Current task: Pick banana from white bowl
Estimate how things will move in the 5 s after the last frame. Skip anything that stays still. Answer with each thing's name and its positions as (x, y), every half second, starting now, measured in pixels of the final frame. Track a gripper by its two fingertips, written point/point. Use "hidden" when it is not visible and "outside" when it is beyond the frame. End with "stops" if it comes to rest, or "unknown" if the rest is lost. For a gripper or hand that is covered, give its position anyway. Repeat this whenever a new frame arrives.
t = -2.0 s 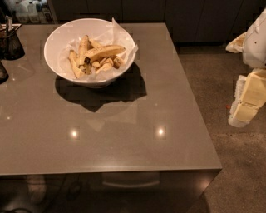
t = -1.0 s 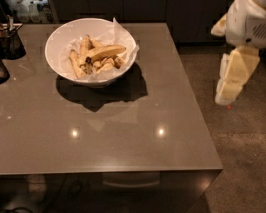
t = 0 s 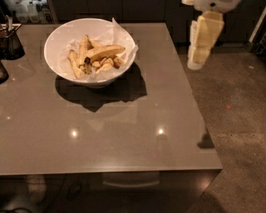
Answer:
robot gripper: (194, 67)/(183, 2) (174, 47)/(165, 0) (158, 35)/(150, 0) (142, 37)/(132, 0) (129, 40)/(117, 0) (124, 41)/(113, 6) (119, 42)/(108, 13) (116, 44)/(107, 19) (116, 46)/(107, 25) (117, 50)/(108, 30) (115, 53)/(107, 34)

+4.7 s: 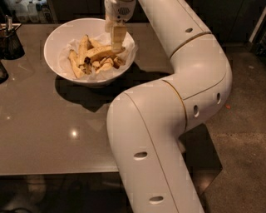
spotted yellow banana: (104, 52) (104, 52) (105, 52) (105, 52) (105, 52) (107, 52) (105, 46) (103, 39) (103, 36) (102, 29) (102, 26)
robot gripper: (117, 51)/(108, 31) (115, 54)/(106, 35) (114, 55)/(107, 38) (114, 54)/(109, 42) (114, 54)/(111, 45) (116, 53)/(112, 45) (116, 44)/(112, 36) (115, 33)/(111, 26) (114, 27)/(110, 20) (110, 17)/(106, 11) (108, 12)/(104, 7)

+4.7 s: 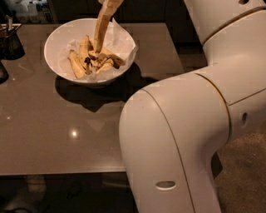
spotted yellow banana: (102, 27) (102, 26) (102, 25) (100, 24) (97, 22) (98, 24) (98, 30) (103, 36) (102, 42) (101, 54) (97, 62)
robot gripper: (108, 14)/(105, 8) (108, 12)/(104, 6) (107, 10)/(103, 5) (105, 6)/(102, 2) (100, 1)/(98, 0) (102, 1)/(101, 0) (106, 5)/(104, 0) (105, 11)/(103, 6) (103, 17)/(101, 12) (102, 29)/(100, 23) (98, 39)/(97, 32)

